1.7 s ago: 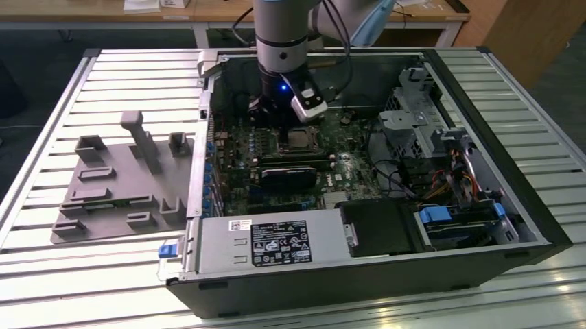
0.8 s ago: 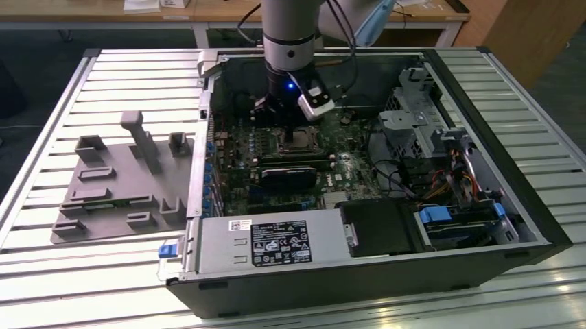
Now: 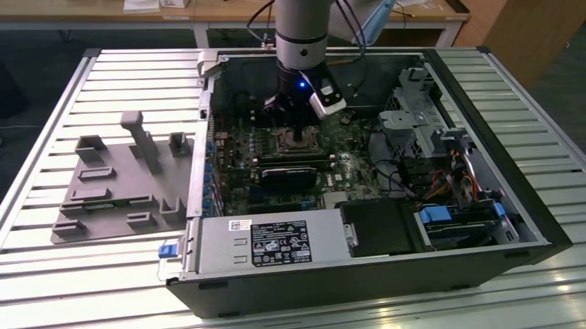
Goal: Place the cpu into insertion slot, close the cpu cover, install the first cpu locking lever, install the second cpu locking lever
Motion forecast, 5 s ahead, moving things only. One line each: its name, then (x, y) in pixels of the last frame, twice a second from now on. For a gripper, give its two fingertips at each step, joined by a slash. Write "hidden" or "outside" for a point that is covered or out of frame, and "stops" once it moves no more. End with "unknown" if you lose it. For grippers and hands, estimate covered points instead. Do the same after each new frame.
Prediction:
gripper: (298, 141)/(298, 141) (298, 137)/(298, 137) (299, 132)/(299, 132) (299, 129)/(299, 129) (299, 129)/(299, 129) (299, 129)/(299, 129) (299, 129)/(299, 129) (298, 129)/(298, 129) (292, 130)/(292, 130) (283, 130)/(283, 130) (274, 131)/(274, 131)

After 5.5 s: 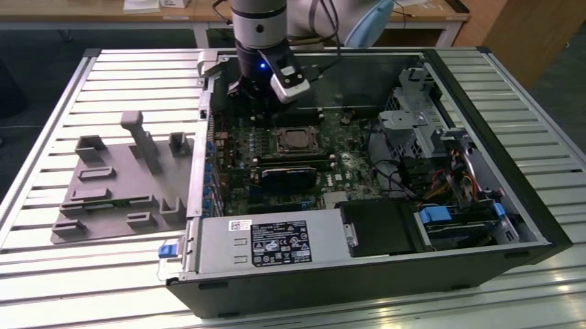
first metal CPU locking lever: (268, 117) (268, 117) (269, 117) (269, 116) (271, 115) (271, 115) (271, 115) (273, 114) (277, 114) (282, 114) (285, 116)
gripper: (270, 131)/(270, 131) (268, 130)/(267, 130) (265, 126)/(265, 126) (263, 122)/(263, 122) (262, 118)/(262, 118) (261, 114)/(261, 114) (261, 113)/(261, 113) (265, 113)/(265, 113) (271, 113)/(271, 113) (280, 112)/(280, 112) (287, 112)/(287, 112)

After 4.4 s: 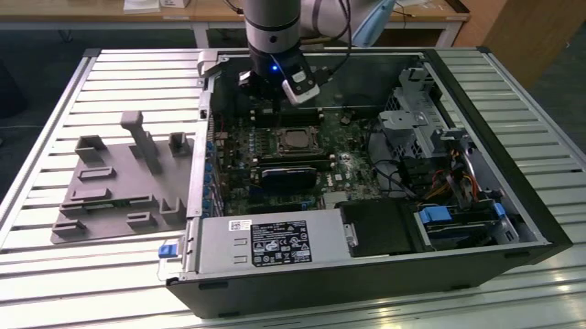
first metal CPU locking lever: (281, 113) (284, 115) (287, 117) (290, 119) stops
gripper: (278, 112)/(278, 112) (286, 112)/(286, 112) (287, 112)/(287, 112) (288, 112)/(288, 112) (291, 114)/(290, 114) (292, 115)/(292, 116) (293, 117)/(293, 117) (296, 118)/(296, 118) stops

